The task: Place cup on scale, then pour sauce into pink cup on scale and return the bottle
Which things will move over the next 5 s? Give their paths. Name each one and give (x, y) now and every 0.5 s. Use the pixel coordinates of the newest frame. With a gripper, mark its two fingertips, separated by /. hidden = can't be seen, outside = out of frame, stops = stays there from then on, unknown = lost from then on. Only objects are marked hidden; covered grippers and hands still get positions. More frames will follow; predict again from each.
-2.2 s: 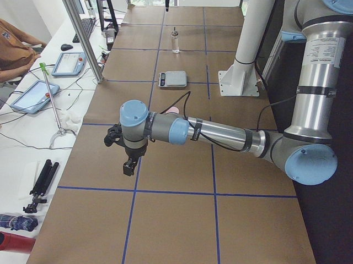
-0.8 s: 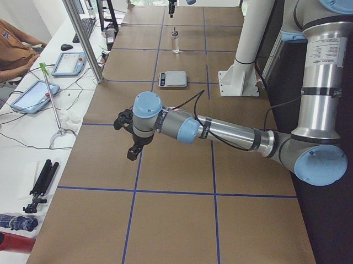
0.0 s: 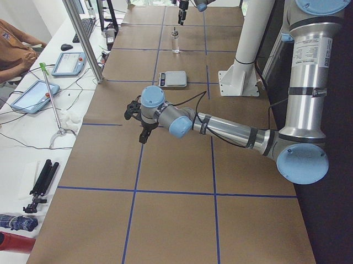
pink cup: hidden hidden hidden (173, 116) (172, 114) (170, 99) (169, 86) (172, 80) (175, 74) stops
robot's left gripper: (144, 142)/(152, 127) (159, 126)/(163, 113) (165, 124)/(168, 111) (169, 125)/(172, 113) (168, 124)/(171, 114) (169, 116)/(170, 115) (170, 86)/(170, 86) (175, 76)/(175, 76) (176, 75)/(176, 74) (175, 75)/(175, 73) (177, 67)/(177, 62)

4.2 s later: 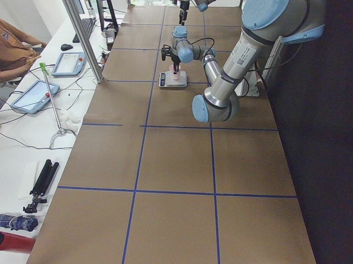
robot's left gripper: (175, 74)/(175, 74) (175, 74)/(175, 70) (177, 66)/(178, 60) (172, 71)/(172, 64) (160, 84)/(162, 77) (155, 94)/(157, 87) (154, 96)/(157, 89) (153, 99)/(156, 93) stops
robot's right gripper: (183, 26)/(181, 24) (183, 26)/(181, 25) (186, 33)/(184, 32) (188, 45)/(186, 42) (185, 46)/(184, 41) (181, 44)/(182, 39) (180, 46)/(180, 41) (179, 47)/(180, 42) (178, 48)/(178, 42) (175, 49)/(176, 43) (174, 49)/(175, 43)

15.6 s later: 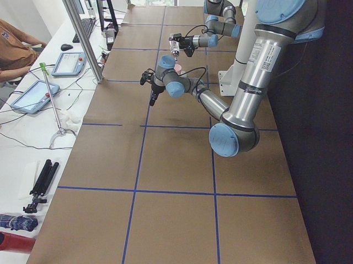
clear glass sauce bottle: (174, 47) (174, 45) (174, 44) (175, 44) (175, 44) (176, 43) stops
robot's right gripper: (173, 45)/(170, 40) (173, 43)/(169, 38) (173, 43)/(170, 37) (174, 46)/(171, 38) (175, 50)/(172, 42) (177, 55)/(175, 47) (176, 53)/(176, 46) (175, 49)/(176, 43) (173, 44)/(174, 40) stops

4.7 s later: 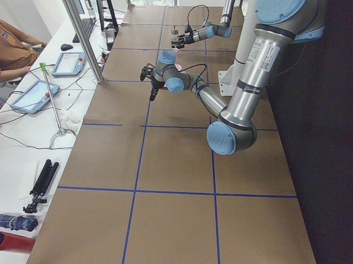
robot's left gripper: (151, 101)/(154, 93) (151, 101)/(154, 93) (151, 100)/(154, 93) (151, 100)/(154, 93) (151, 100)/(154, 92) (151, 100)/(154, 92) (151, 100)/(154, 92) (151, 100)/(154, 92) (152, 100)/(154, 92) (152, 99)/(155, 91) (165, 93)/(166, 84)
robot's right gripper: (172, 47)/(173, 42) (173, 47)/(174, 43) (173, 48)/(174, 44) (174, 48)/(174, 44) (174, 48)/(175, 44) (174, 49)/(175, 45) (176, 50)/(176, 45) (177, 51)/(178, 45) (181, 51)/(181, 45) (188, 50)/(187, 44) (192, 43)/(190, 38)

